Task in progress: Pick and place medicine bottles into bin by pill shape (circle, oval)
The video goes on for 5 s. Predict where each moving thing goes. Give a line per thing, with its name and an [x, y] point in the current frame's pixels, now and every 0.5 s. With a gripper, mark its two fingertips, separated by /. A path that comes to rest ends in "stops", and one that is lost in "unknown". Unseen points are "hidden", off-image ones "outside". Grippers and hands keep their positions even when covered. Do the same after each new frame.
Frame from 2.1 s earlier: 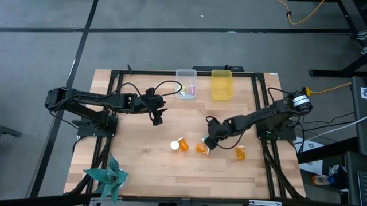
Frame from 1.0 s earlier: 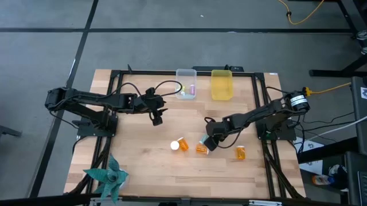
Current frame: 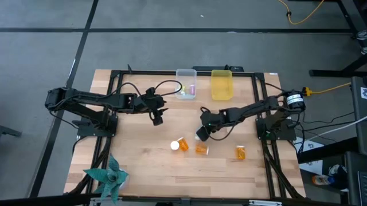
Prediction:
small teal bottle: [199, 135] [200, 133] [199, 131] [199, 129] [198, 119] stops
robot's left gripper: [166, 102]/[168, 108] [167, 102]/[168, 108] [167, 101]/[169, 107] [167, 101]/[169, 107] [167, 101]/[169, 107] [167, 101]/[169, 107] [170, 101]/[172, 106] [185, 104]/[187, 109] [197, 107]/[199, 113] [197, 110]/[200, 114] [197, 112]/[200, 116]
robot's right gripper: [200, 133]/[204, 130] [202, 136]/[204, 133] [200, 142]/[203, 139] [198, 143]/[202, 140] [196, 126]/[200, 125] [193, 122]/[197, 120] [211, 117]/[214, 113] [227, 107]/[231, 104] [232, 101]/[237, 98] [236, 99]/[242, 96] [236, 99]/[242, 96]

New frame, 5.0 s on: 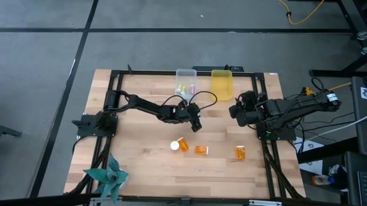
small teal bottle: [197, 118] [197, 118] [196, 118] [196, 115] [196, 98] hidden hidden hidden hidden hidden [187, 93]
robot's left gripper: [197, 112]/[200, 116] [195, 114]/[198, 118] [192, 115]/[195, 119] [193, 116]/[195, 119] [194, 97]/[196, 100] [181, 84]/[184, 87] [182, 86]/[184, 89] [182, 86]/[184, 89] [182, 86]/[184, 90] [181, 85]/[185, 90] [184, 94]/[187, 99]

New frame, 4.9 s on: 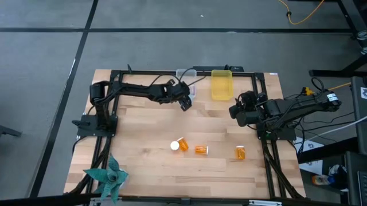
orange pill bottle: [175, 146] [175, 146] [175, 146] [175, 146] [185, 138] [192, 130] [198, 121] [205, 113] stops
orange pill bottle: [183, 144] [183, 144] [183, 144] [183, 144] [192, 141] [196, 141] [198, 141] stops
robot's left gripper: [183, 91]/[186, 96] [181, 108]/[184, 114] [159, 127]/[162, 134] [164, 144]/[165, 151] [179, 140]/[181, 146] [193, 117]/[196, 122] [190, 117]/[192, 122] [166, 113]/[167, 120] [153, 106]/[155, 113] [155, 109]/[158, 116] [158, 109]/[160, 116]
robot's right gripper: [236, 99]/[241, 97] [236, 99]/[241, 97] [236, 99]/[241, 97] [235, 99]/[241, 97] [235, 100]/[240, 98] [235, 100]/[240, 98] [235, 100]/[240, 98] [233, 125]/[238, 122] [240, 147]/[246, 145] [241, 151]/[246, 150] [240, 152]/[247, 149]

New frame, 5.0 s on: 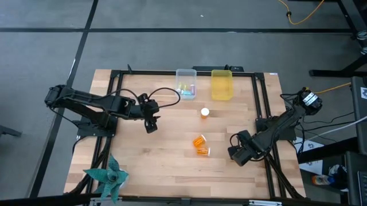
orange pill bottle: hidden hidden hidden [227, 110] hidden hidden [220, 89] stops
robot's left gripper: [158, 109]/[160, 116] [157, 109]/[160, 116] [157, 109]/[159, 116] [157, 109]/[160, 116] [157, 109]/[160, 116] [157, 107]/[160, 114] [157, 107]/[160, 114] [156, 108]/[159, 114] [156, 108]/[159, 114] [154, 108]/[156, 115] [148, 115]/[149, 122]
robot's right gripper: [240, 152]/[247, 149] [236, 153]/[246, 150] [236, 152]/[244, 150] [226, 127]/[232, 125] [221, 97]/[227, 95] [220, 84]/[225, 83] [219, 83]/[228, 82] [207, 99]/[214, 94] [204, 120]/[210, 112] [203, 127]/[209, 120] [203, 129]/[209, 122]

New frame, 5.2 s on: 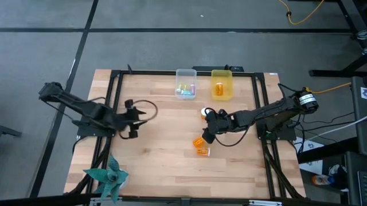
orange pill bottle: [205, 113] [205, 113] [205, 113] [205, 113] [205, 113] [205, 113] [204, 113] [199, 111] [197, 110] [197, 108] [199, 104]
robot's right gripper: [203, 130]/[209, 122] [202, 129]/[208, 122] [201, 129]/[206, 121] [201, 129]/[206, 121] [201, 129]/[206, 121] [203, 125]/[210, 118] [205, 120]/[212, 114] [200, 118]/[206, 112] [194, 114]/[201, 108] [194, 110]/[201, 104] [193, 108]/[198, 104]

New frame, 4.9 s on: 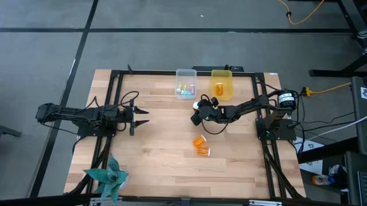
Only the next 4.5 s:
orange pill bottle: [197, 108] [209, 92] hidden hidden [221, 88] [222, 89] stops
robot's right gripper: [194, 109]/[199, 105] [205, 92]/[211, 89] [223, 87]/[230, 85] [223, 87]/[230, 85] [222, 87]/[231, 85] [221, 87]/[231, 84] [216, 93]/[225, 89] [202, 129]/[205, 119] [203, 141]/[206, 130] [201, 146]/[203, 136]

